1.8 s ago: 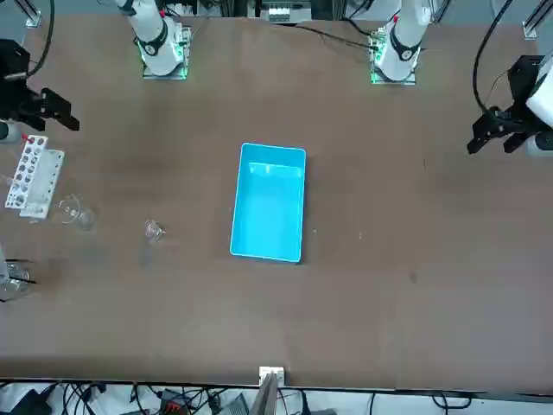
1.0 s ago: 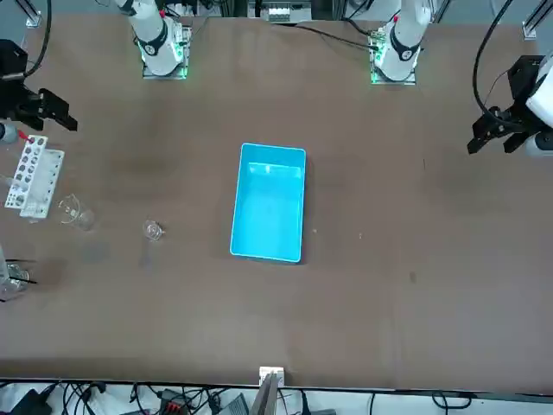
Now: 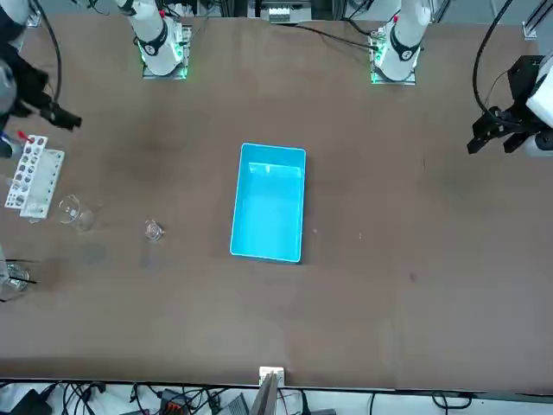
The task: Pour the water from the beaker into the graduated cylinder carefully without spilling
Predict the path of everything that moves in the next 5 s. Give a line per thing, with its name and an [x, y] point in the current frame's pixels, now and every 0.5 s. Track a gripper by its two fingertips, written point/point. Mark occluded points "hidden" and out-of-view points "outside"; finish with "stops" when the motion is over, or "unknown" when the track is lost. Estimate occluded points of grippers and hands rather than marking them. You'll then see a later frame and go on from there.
left gripper: [79, 124]/[67, 128] [122, 174]/[115, 162] [161, 210]/[156, 186] [172, 224]/[168, 195] [161, 233]/[160, 204] [157, 239]/[157, 209] [154, 241]/[155, 212] [151, 243]/[153, 213] [147, 241]/[149, 216] [145, 240]/[147, 219] [143, 241]/[144, 220]

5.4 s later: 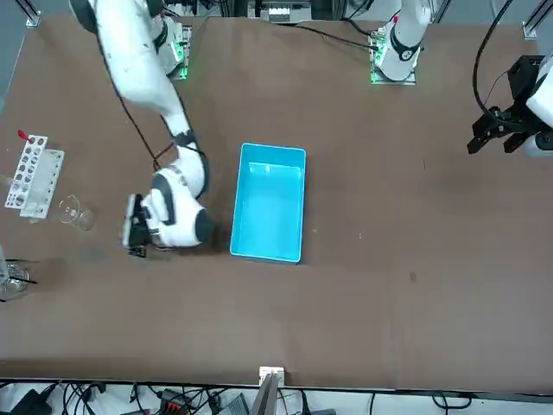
small glass beaker: hidden [114, 227] [100, 218] hidden [82, 199] [82, 197] [80, 198] [79, 199] [78, 199] [76, 201] [72, 206]
left gripper: [137, 241]/[138, 220] [110, 233]/[112, 214] [92, 220]/[96, 199] [85, 213]/[89, 189] [80, 210]/[83, 186] [75, 210]/[77, 185] [73, 213]/[75, 188] [74, 214]/[75, 190] [74, 215]/[75, 191] [73, 216]/[74, 192] [69, 217]/[71, 195]

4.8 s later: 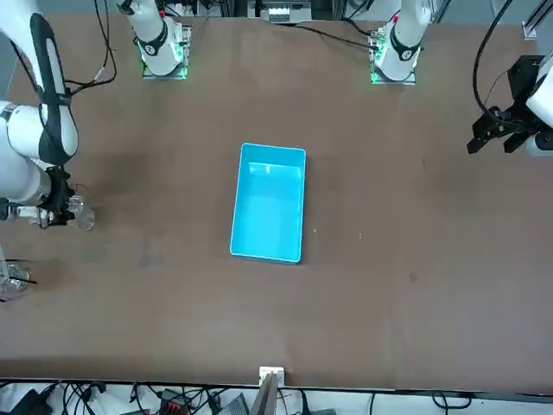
small glass beaker: [74, 203] [70, 209] hidden hidden hidden [142, 228] [144, 228] stops
left gripper: [73, 216]/[73, 192] [65, 219]/[68, 197] [82, 219]/[85, 198] [110, 226]/[111, 205] [132, 235]/[131, 214] [135, 241]/[135, 218] [137, 243]/[137, 217] [139, 244]/[139, 216] [142, 244]/[142, 214] [149, 238]/[146, 209] [139, 224]/[133, 203]

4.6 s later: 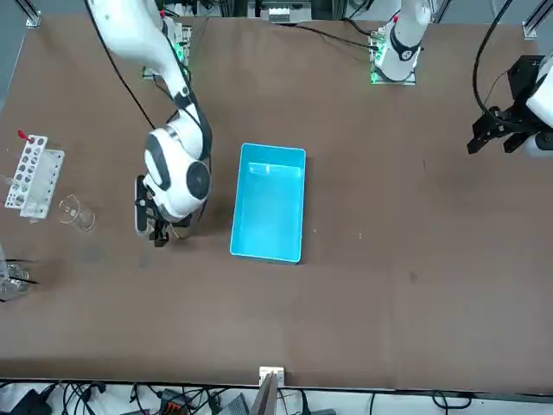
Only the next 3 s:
left gripper: [150, 237]/[147, 207] [135, 220]/[128, 202] [119, 203]/[109, 197] [104, 186]/[90, 191] [76, 155]/[42, 153] [85, 147]/[49, 148] [83, 151]/[48, 151]

